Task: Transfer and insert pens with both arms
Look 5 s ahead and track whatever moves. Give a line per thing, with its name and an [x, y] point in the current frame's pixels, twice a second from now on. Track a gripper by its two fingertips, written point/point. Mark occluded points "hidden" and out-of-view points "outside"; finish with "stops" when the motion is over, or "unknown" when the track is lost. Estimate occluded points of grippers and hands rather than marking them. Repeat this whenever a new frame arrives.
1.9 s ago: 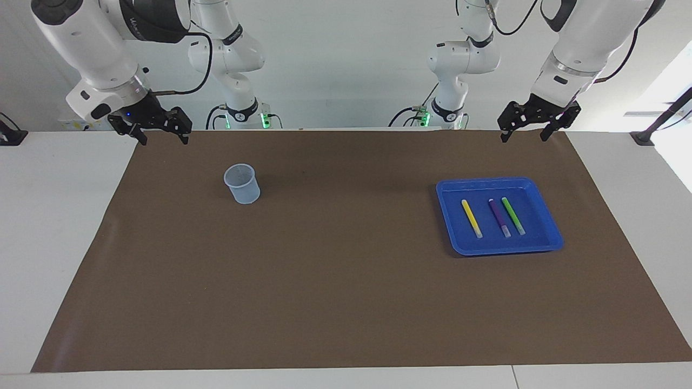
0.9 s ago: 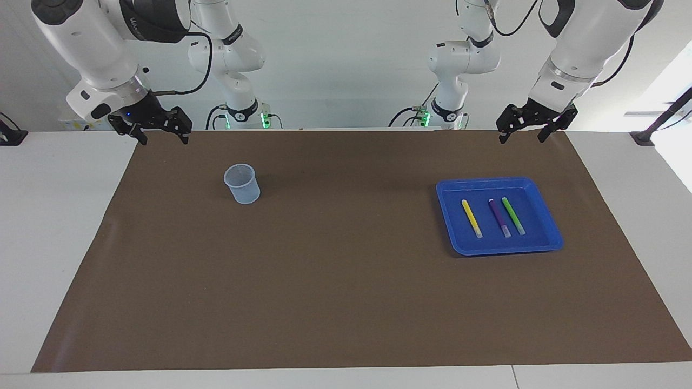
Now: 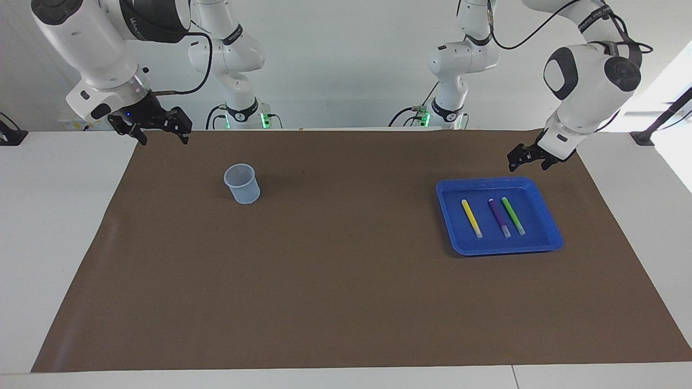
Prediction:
green pen: [512, 216] [512, 216] [512, 216] [512, 216] [513, 216] [514, 216] [519, 214] [521, 207] [477, 189] [424, 163] [364, 148]
robot's left gripper: [512, 176]/[541, 174] [502, 206]/[527, 204] [504, 216]/[526, 215] [505, 216]/[527, 215] [507, 218]/[521, 217] [512, 219]/[517, 219] [514, 220]/[519, 219] [521, 209]/[526, 209] [484, 194]/[487, 191] [426, 169]/[427, 165] [366, 153]/[366, 148]
robot's right gripper: [146, 142]/[185, 141] [146, 142]/[185, 141] [146, 142]/[185, 141] [146, 142]/[185, 141] [146, 142]/[185, 141] [146, 142]/[185, 141] [146, 142]/[185, 141] [143, 141]/[182, 140] [154, 141]/[192, 138] [218, 142]/[245, 134] [284, 140]/[308, 132]

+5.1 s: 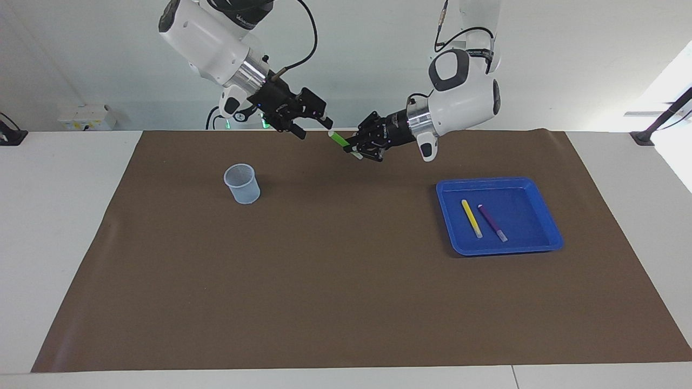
green pen: [345, 145] [336, 145] [337, 147] [338, 147] [338, 148] [339, 149] [339, 149] [339, 149] [338, 150] [324, 150] [284, 153]
robot's left gripper: [351, 151]/[351, 146] [336, 150]/[336, 145] [337, 152]/[337, 147] [337, 153]/[337, 148] [338, 154]/[337, 149] [338, 154]/[337, 149] [339, 155]/[338, 150] [338, 154]/[338, 149] [338, 155]/[337, 149] [349, 165]/[342, 137] [379, 180]/[374, 154]
robot's right gripper: [298, 138]/[323, 129] [312, 135]/[334, 126] [313, 135]/[331, 127] [318, 139]/[335, 131] [323, 139]/[338, 132] [324, 139]/[336, 134] [320, 143]/[333, 138] [323, 143]/[332, 139] [325, 143]/[330, 140] [308, 142]/[313, 140] [247, 152]/[254, 149]

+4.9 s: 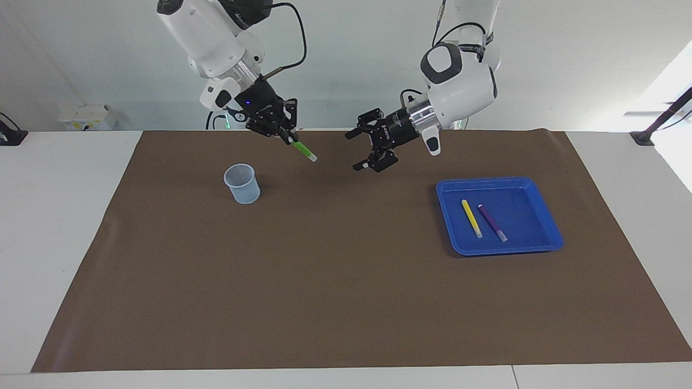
green pen: [302, 148] [236, 168] [235, 176] [236, 181] [240, 183] stops
purple pen: [493, 223] [493, 223] [493, 223] [493, 223] [493, 223] [493, 223] [493, 223] [492, 223] [496, 221] [491, 209] [447, 189]
robot's left gripper: [370, 175]/[363, 148] [408, 188]/[410, 165] [458, 193]/[472, 177] [480, 202]/[507, 196] [485, 214]/[511, 213] [488, 223]/[507, 220] [487, 227]/[503, 224] [490, 226]/[494, 225] [491, 226]/[496, 225] [494, 212]/[498, 211] [455, 195]/[457, 191]
robot's right gripper: [265, 147]/[271, 145] [227, 159]/[234, 157] [226, 170]/[231, 168] [225, 175]/[231, 173] [224, 178]/[233, 175] [214, 170]/[245, 158] [256, 164]/[281, 154] [291, 159]/[311, 152] [324, 155]/[341, 150] [332, 156]/[349, 151] [331, 159]/[349, 152]

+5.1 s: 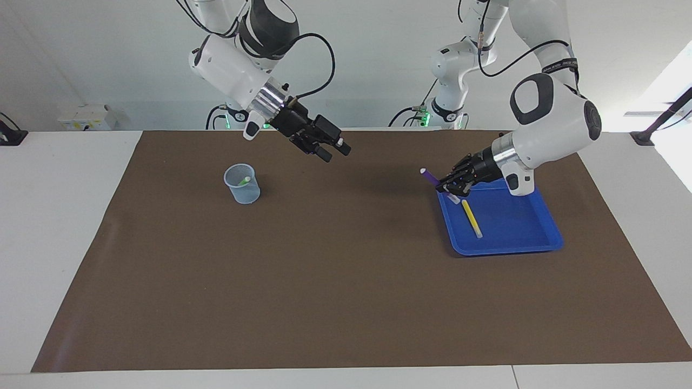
purple pen: [440, 186] [394, 171] [376, 163] [368, 160] [367, 161] [367, 161] [367, 161] [364, 162] [316, 157] [257, 163] [230, 174]
robot's left gripper: [447, 193]/[449, 189] [397, 177]/[398, 172] [375, 167]/[375, 162] [367, 165]/[367, 160] [366, 166]/[365, 161] [366, 166]/[365, 161] [366, 166]/[366, 161] [367, 170]/[366, 161] [400, 188]/[399, 163] [451, 195]/[461, 176] [467, 210]/[492, 204]
robot's right gripper: [331, 159]/[349, 152] [345, 157]/[364, 148] [349, 162]/[368, 153] [352, 162]/[368, 154] [353, 158]/[368, 152] [355, 157]/[366, 151] [356, 157]/[362, 154] [353, 156]/[358, 154] [313, 150]/[318, 148] [240, 157]/[247, 155] [216, 168]/[222, 166]

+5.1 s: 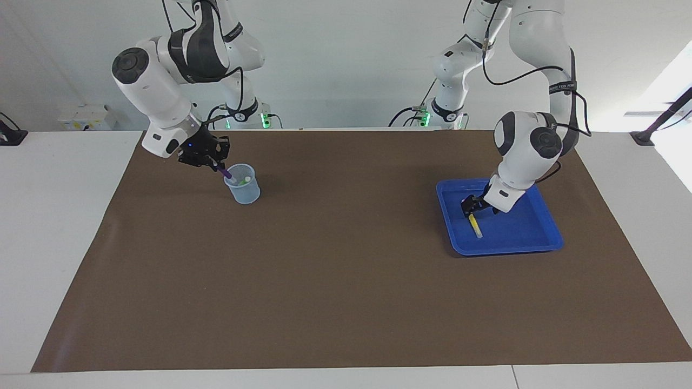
purple pen: [229, 176] [238, 179] [239, 180] [241, 190] stops
yellow pen: [471, 218] [471, 218] [472, 218] [474, 213] [475, 207] [445, 192] [405, 175] [363, 163] [354, 160] stops
robot's left gripper: [468, 215]/[494, 211] [462, 223]/[486, 222] [470, 225]/[477, 225] [474, 225]/[479, 225] [478, 218]/[483, 217] [457, 203]/[460, 200] [405, 181]/[406, 177] [368, 173]/[368, 167] [358, 169]/[358, 164] stops
robot's right gripper: [217, 169]/[222, 167] [226, 172]/[232, 171] [228, 174]/[237, 172] [235, 170]/[263, 159] [268, 164]/[290, 155] [286, 161]/[304, 153] [302, 164]/[320, 155] [324, 159]/[345, 148] [336, 153]/[357, 142] [338, 154]/[354, 146] [338, 154]/[352, 148]

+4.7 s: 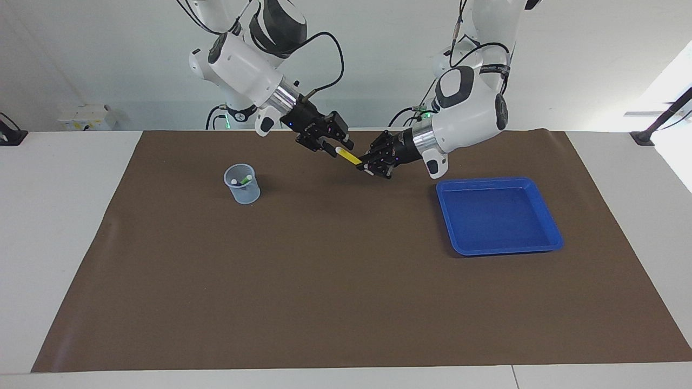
yellow pen: [354, 160] [354, 160] [354, 160] [352, 162] [324, 161] [271, 158] [234, 161] [236, 174] [240, 185] [242, 191] [242, 191]
robot's left gripper: [358, 169]/[358, 164] [357, 169]/[358, 164] [358, 170]/[358, 165] [356, 170]/[356, 165] [366, 184]/[366, 165] [386, 194]/[389, 170] [386, 194]/[390, 170] [409, 204]/[415, 182] [460, 192]/[478, 178] [494, 153]/[527, 149] [499, 130]/[536, 132]
robot's right gripper: [337, 154]/[353, 147] [340, 154]/[350, 149] [340, 154]/[349, 150] [339, 155]/[344, 153] [324, 157]/[329, 155] [255, 150]/[260, 148] [224, 157]/[230, 154] [228, 168]/[234, 167] [216, 172]/[239, 164] [182, 145]/[217, 135] [152, 135]/[191, 129]

